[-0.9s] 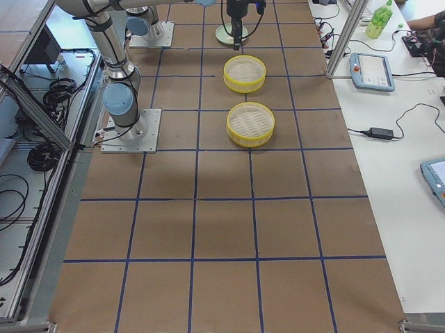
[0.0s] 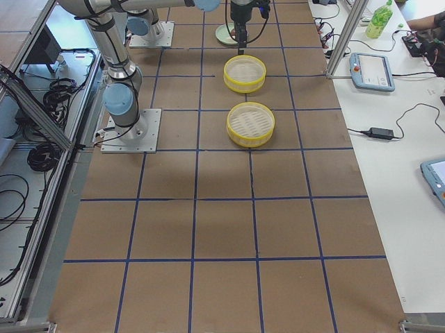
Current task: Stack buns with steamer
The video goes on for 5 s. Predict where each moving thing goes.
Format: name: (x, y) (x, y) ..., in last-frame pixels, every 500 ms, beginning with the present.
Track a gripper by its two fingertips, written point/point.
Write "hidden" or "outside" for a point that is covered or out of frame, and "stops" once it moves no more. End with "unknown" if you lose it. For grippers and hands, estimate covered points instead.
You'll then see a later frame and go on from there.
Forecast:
yellow steamer basket: (250, 124) (250, 124) (250, 124) (250, 124) (250, 124) (252, 122) (255, 118) (258, 111) (254, 92) (251, 73) (249, 60)
right gripper: (241, 55)/(241, 51) (247, 85)/(247, 80) (253, 115)/(253, 109) (258, 142)/(258, 135) (255, 147)/(255, 141) (255, 147)/(255, 141) (259, 139)/(259, 135) (261, 129)/(261, 126) (254, 107)/(254, 105) (248, 86)/(248, 83) (243, 71)/(243, 69)
left gripper: outside outside outside (236, 39)/(236, 35) (240, 32)/(239, 29) (244, 33)/(242, 30) (249, 45)/(243, 41) (252, 55)/(245, 50) outside outside outside

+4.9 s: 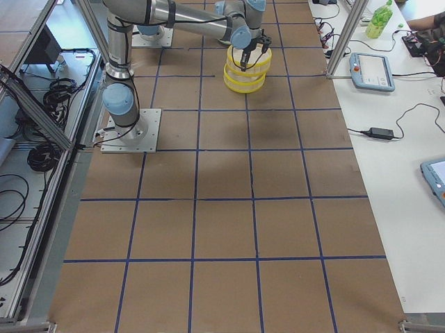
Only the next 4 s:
right gripper: (243, 71)/(243, 68) (242, 73)/(242, 70) (241, 75)/(241, 72) (242, 76)/(242, 73) (246, 76)/(246, 72) (249, 75)/(249, 71) (240, 60)/(240, 56) (231, 45)/(231, 40) (233, 46)/(233, 42)

